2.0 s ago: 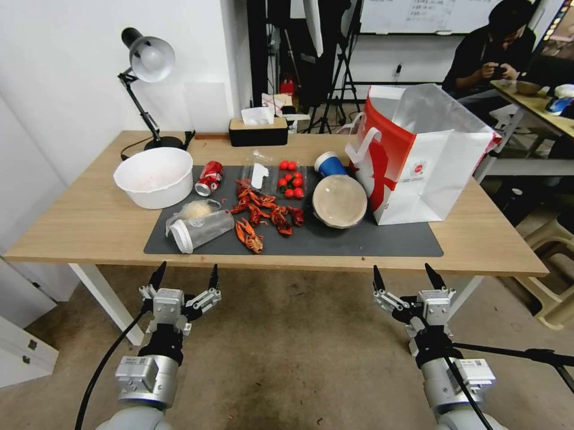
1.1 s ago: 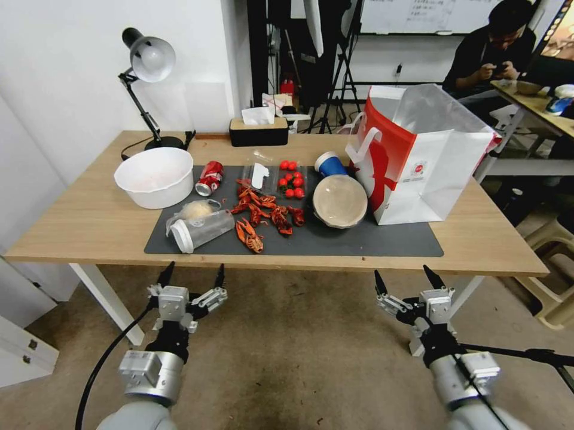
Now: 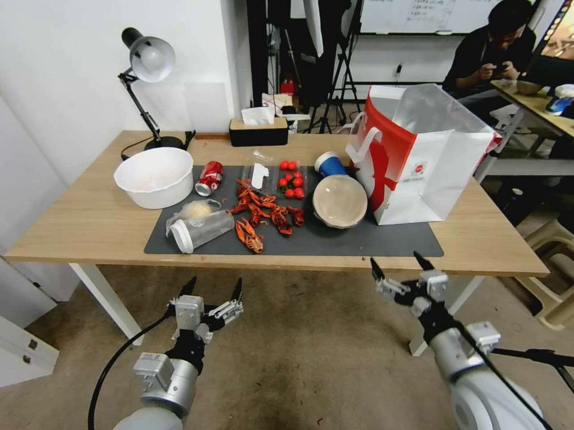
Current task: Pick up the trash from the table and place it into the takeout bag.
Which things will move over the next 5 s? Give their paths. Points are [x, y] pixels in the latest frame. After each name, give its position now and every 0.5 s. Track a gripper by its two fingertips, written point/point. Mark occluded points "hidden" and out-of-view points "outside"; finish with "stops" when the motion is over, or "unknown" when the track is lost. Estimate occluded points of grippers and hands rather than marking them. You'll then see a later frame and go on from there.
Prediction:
beige paper bowl: [340, 202] [340, 202] [340, 202] [339, 201] [336, 196] [341, 169] [368, 100] [428, 54] [446, 85] hidden hidden
robot's left gripper: [198, 279]/[241, 280] [198, 278]/[241, 279] [194, 279]/[238, 281] [197, 284]/[240, 286] [195, 283]/[239, 284] [188, 283]/[232, 282] [183, 282]/[228, 281] stops
robot's right gripper: [413, 255]/[371, 261] [385, 228]/[359, 211] [342, 233]/[327, 208] [343, 229]/[336, 214] [345, 219]/[345, 218] [353, 204]/[352, 204] [385, 125]/[385, 125] [452, 86]/[452, 86] [459, 109]/[444, 108] [457, 100]/[419, 97] [429, 149]/[383, 153]

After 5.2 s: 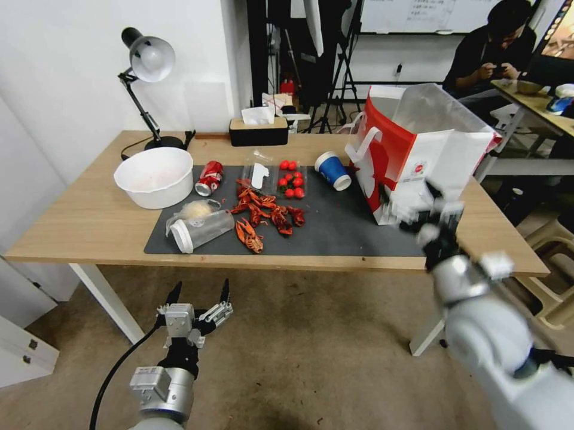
robot's right gripper: [424, 184]/[379, 188] [412, 276]/[369, 279] [409, 282]/[366, 285] [390, 242]/[348, 248] [360, 200]/[321, 207] [341, 190]/[304, 197] [332, 173]/[297, 180] [343, 160]/[309, 165] [351, 159]/[319, 162] [354, 158]/[322, 160] [350, 165]/[320, 167]

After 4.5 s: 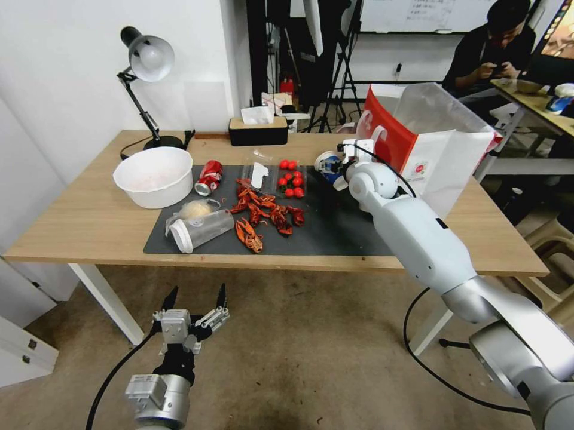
blue paper cup: [333, 170] [333, 170] [332, 170] [331, 169] [334, 168] [330, 163] [355, 125] [387, 78] [429, 73] hidden hidden
robot's right gripper: [354, 158]/[322, 160] [350, 165]/[320, 167] [350, 174]/[320, 175] [346, 176]/[321, 176] [342, 175]/[330, 175] [341, 169]/[329, 170] [339, 176]/[325, 178] [387, 106]/[370, 107] [442, 71]/[421, 68] [453, 93]/[412, 85] [441, 96]/[397, 90]

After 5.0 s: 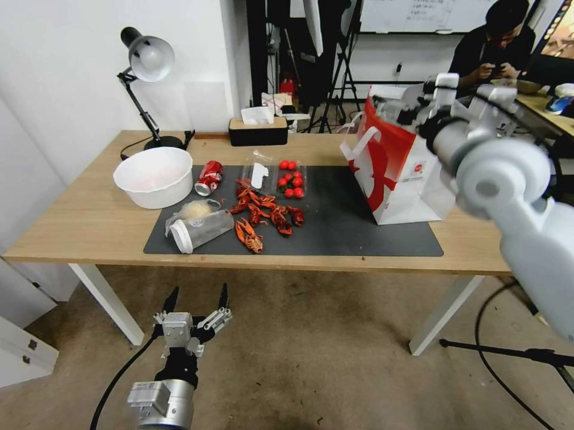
clear plastic cup with white lid: [202, 230] [202, 230] [202, 230] [202, 230] [202, 230] [202, 230] [202, 230] [202, 230] [202, 230] [202, 230] [203, 219]
robot's left gripper: [180, 289]/[226, 286] [180, 287]/[226, 284] [180, 286]/[226, 282] [183, 286]/[229, 283] [185, 284]/[230, 281] [166, 252]/[210, 252] [174, 217]/[207, 244] [180, 214]/[203, 243] [176, 216]/[197, 243] [187, 221]/[205, 246] [189, 225]/[204, 246]
robot's right gripper: [441, 96]/[397, 90] [412, 120]/[367, 127] [444, 196]/[398, 199] [446, 259]/[403, 259] [437, 278]/[394, 277] [422, 273]/[382, 274] [416, 273]/[376, 275] [411, 278]/[371, 281] [413, 280]/[373, 283] stops

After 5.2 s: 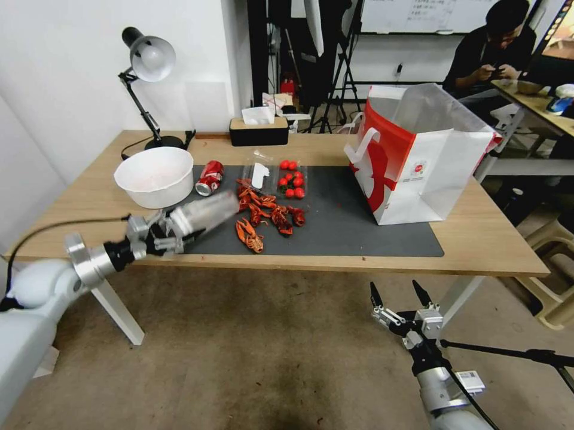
clear plastic cup with white lid: [204, 214] [259, 170] [332, 116] [391, 87] [423, 97] [395, 128] hidden hidden hidden hidden hidden
robot's left gripper: [193, 201]/[207, 221] [241, 155]/[252, 177] [305, 109]/[316, 130] [365, 81]/[377, 102] [413, 81]/[413, 114] [408, 69]/[401, 118] [351, 56]/[383, 85] [282, 106]/[322, 106] [245, 138]/[284, 138] [210, 178]/[249, 179] [194, 224]/[234, 223]
robot's right gripper: [413, 281]/[373, 283] [419, 285]/[378, 287] [420, 290]/[378, 291] [425, 293]/[382, 293] [431, 294]/[387, 293] [433, 294]/[390, 293] [427, 293]/[385, 293] [428, 295]/[386, 295] [426, 295]/[383, 296] [424, 294]/[382, 295] [421, 294]/[379, 295]

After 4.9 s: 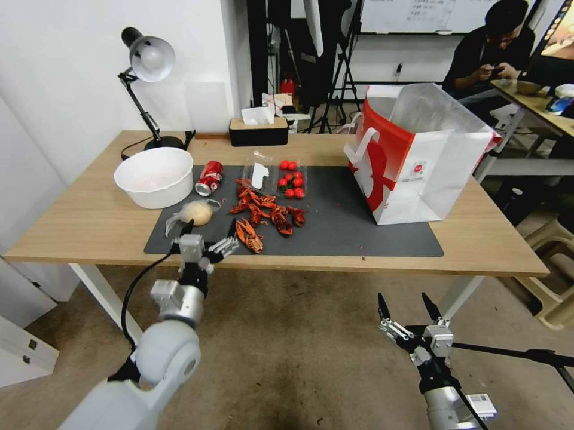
bun in clear plastic wrap: [195, 213] [195, 213] [195, 213] [195, 213] [197, 211] [202, 202] [219, 178] [289, 110] [371, 88] [422, 85] hidden
robot's left gripper: [196, 219]/[236, 219] [182, 239]/[223, 237] [178, 227]/[218, 225] [181, 206]/[218, 206] [180, 211]/[215, 212] [189, 210]/[207, 210] [208, 192]/[211, 192] [289, 110]/[291, 111] [378, 74]/[380, 76] [433, 73]/[435, 75] [438, 95]/[446, 106]
robot's right gripper: [422, 294]/[380, 295] [420, 296]/[378, 297] [419, 296]/[377, 298] [424, 296]/[381, 298] [423, 297]/[381, 298] [424, 298]/[382, 299] [424, 300]/[382, 301] [432, 303]/[388, 303] [434, 305]/[389, 306] [437, 311]/[392, 310] [440, 311]/[395, 310]

